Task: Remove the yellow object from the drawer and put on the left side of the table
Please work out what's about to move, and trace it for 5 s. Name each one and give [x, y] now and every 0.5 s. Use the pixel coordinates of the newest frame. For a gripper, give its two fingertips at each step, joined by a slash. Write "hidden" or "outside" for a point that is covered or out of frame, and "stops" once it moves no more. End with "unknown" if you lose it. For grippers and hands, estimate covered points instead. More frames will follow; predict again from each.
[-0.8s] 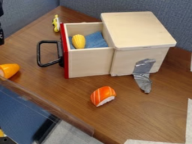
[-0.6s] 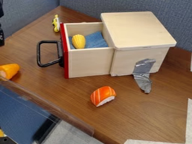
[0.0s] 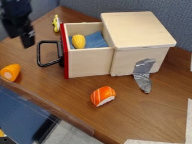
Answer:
yellow toy corn: [79, 41] [79, 41] [79, 41] [79, 41] [79, 41] [78, 41] [77, 42] [74, 28] [52, 4] [36, 21] [28, 37]
black robot gripper: [13, 37]/[28, 47] [49, 28]/[65, 38] [68, 30]/[83, 41] [71, 29]/[86, 40] [72, 31]/[86, 41] [72, 38]/[86, 46] [73, 40]/[84, 49] [70, 26]/[82, 34] [48, 3]/[61, 9] [31, 21]/[44, 27] [23, 36]/[35, 43]

